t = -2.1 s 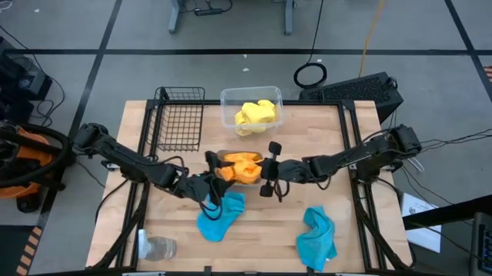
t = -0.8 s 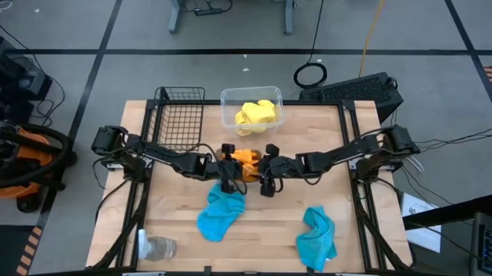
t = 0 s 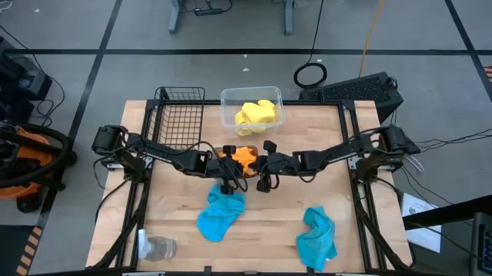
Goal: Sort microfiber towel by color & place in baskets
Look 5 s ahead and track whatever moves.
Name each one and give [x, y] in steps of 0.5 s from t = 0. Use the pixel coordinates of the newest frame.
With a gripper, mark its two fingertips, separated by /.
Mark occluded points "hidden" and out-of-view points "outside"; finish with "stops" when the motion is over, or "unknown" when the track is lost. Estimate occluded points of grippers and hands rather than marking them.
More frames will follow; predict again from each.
robot's left gripper: [243, 169]/[243, 170] [244, 166]/[244, 167] [237, 163]/[237, 165] [240, 158]/[241, 170] [239, 162]/[239, 176] [234, 162]/[235, 164] [232, 165]/[232, 165] [235, 166]/[235, 166] [235, 168]/[235, 168] [232, 161]/[232, 161] [236, 164]/[237, 168]
robot's right gripper: [249, 165]/[249, 165] [249, 164]/[249, 164] [251, 164]/[251, 164] [242, 166]/[242, 166] [244, 163]/[244, 163] [244, 165]/[244, 165] [245, 166]/[245, 166] [242, 158]/[242, 158] [243, 158]/[243, 158] [242, 162]/[242, 162] [242, 158]/[242, 158]

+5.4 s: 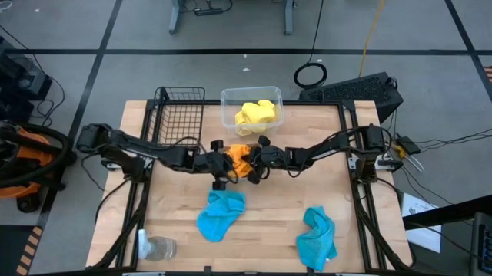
robot's left gripper: [234, 163]/[234, 168] [231, 164]/[231, 165] [235, 167]/[235, 169] [233, 156]/[233, 158] [234, 167]/[234, 168] [236, 161]/[236, 162] [232, 160]/[232, 161] [217, 159]/[217, 161] [210, 164]/[211, 165] [221, 158]/[221, 160] [226, 163]/[226, 165]
robot's right gripper: [242, 158]/[242, 158] [241, 160]/[241, 160] [243, 160]/[243, 160] [244, 151]/[244, 151] [246, 154]/[246, 154] [247, 155]/[247, 155] [243, 164]/[243, 164] [248, 165]/[248, 165] [270, 183]/[270, 183] [283, 199]/[283, 199] [296, 215]/[296, 215]

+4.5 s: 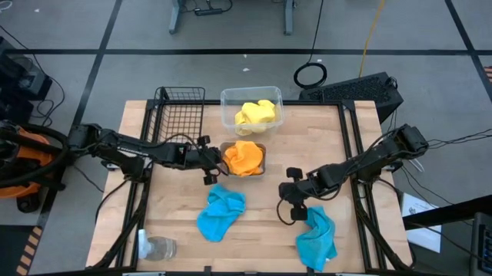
blue microfiber towel: [317, 238] [317, 238] [317, 238] [316, 238] [313, 237] [309, 235] [281, 203] [276, 176] [268, 166] [263, 162] [259, 163]
robot's left gripper: [221, 158]/[221, 160] [226, 163]/[226, 165] [216, 161]/[216, 163] [219, 163]/[219, 164] [219, 168]/[219, 169] [226, 171]/[226, 172] [239, 170]/[239, 171] [247, 174]/[247, 183] [253, 195]/[250, 211] [259, 172]/[261, 186] [259, 157]/[262, 171]
robot's right gripper: [283, 199]/[283, 199] [296, 215]/[296, 215] [310, 226]/[310, 226] [324, 241]/[325, 231] [320, 240]/[322, 223] [313, 227]/[313, 224] [290, 201]/[290, 199] [282, 173]/[283, 171] [278, 154]/[279, 152] [268, 162]/[269, 160] [264, 168]/[265, 166]

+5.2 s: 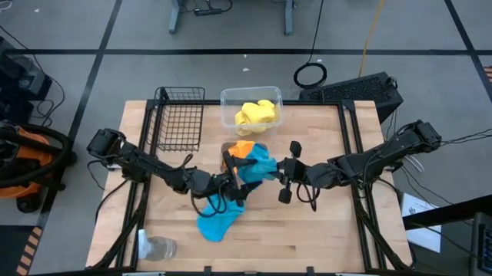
blue microfiber towel: [258, 165] [257, 165] [258, 163] [260, 154] [258, 155] [259, 159] [260, 160] [259, 159] [226, 114] [198, 100] [189, 105]
robot's left gripper: [258, 161]/[262, 181] [255, 156]/[261, 175] [253, 164]/[257, 175] [243, 177]/[248, 189] [256, 170]/[260, 184] [257, 156]/[261, 169] [259, 163]/[259, 164] [256, 161]/[256, 162] [225, 119]/[225, 120] [192, 107]/[193, 107] [186, 108]/[187, 109]
robot's right gripper: [264, 168]/[264, 166] [261, 172]/[261, 170] [263, 166]/[264, 164] [267, 155]/[268, 153] [264, 161]/[264, 159] [263, 166]/[263, 164] [263, 172]/[263, 168] [276, 171]/[280, 158] [288, 181]/[292, 168] stops

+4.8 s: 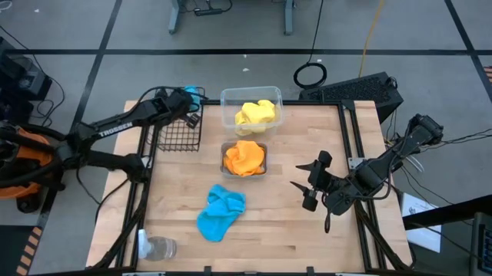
blue microfiber towel: [191, 100] [187, 112] [184, 117] stops
blue microfiber towel: [220, 213] [220, 213] [220, 213] [220, 213] [220, 213] [225, 210] [229, 207] [235, 200] [248, 178] [257, 176] [261, 177]
robot's left gripper: [185, 106]/[185, 106] [185, 108]/[189, 111] [184, 105]/[192, 111] [210, 144]/[213, 154] [218, 189]/[216, 200] [222, 193]/[220, 211] [220, 199]/[219, 212] [235, 197]/[234, 199] [246, 176]/[246, 178] [254, 175]/[254, 177] [260, 179]/[260, 181]
robot's right gripper: [291, 181]/[296, 168] [291, 181]/[296, 168] [291, 181]/[296, 167] [291, 181]/[296, 167] [291, 181]/[296, 167] [291, 181]/[296, 167] [289, 182]/[294, 168] [273, 203]/[273, 188] [257, 197]/[259, 183] [257, 188]/[262, 172] [257, 182]/[261, 167]

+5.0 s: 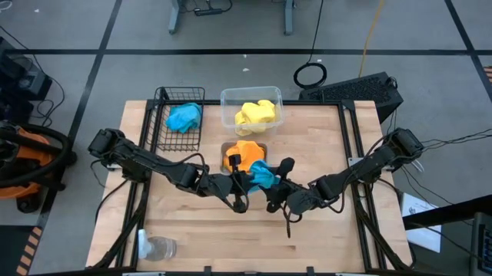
blue microfiber towel: [261, 177] [260, 180] [258, 183] [255, 184] [253, 184] [255, 183] [244, 161] [200, 116] [188, 114] [186, 119] [185, 121]
robot's left gripper: [260, 179]/[260, 181] [254, 180]/[254, 190] [248, 188]/[248, 203] [255, 182]/[255, 198] [254, 178]/[255, 194] [254, 183]/[254, 185] [244, 166]/[244, 168] [194, 115]/[196, 118] [180, 119]/[182, 121] [181, 121]/[186, 128] [179, 127]/[185, 137]
robot's right gripper: [257, 182]/[261, 167] [259, 178]/[259, 177] [257, 184]/[257, 183] [256, 187]/[256, 185] [255, 186]/[255, 184] [261, 190]/[261, 180] [279, 187]/[281, 172] [285, 193]/[288, 179] [285, 189]/[287, 177] [283, 186]/[286, 174] [283, 186]/[286, 174]

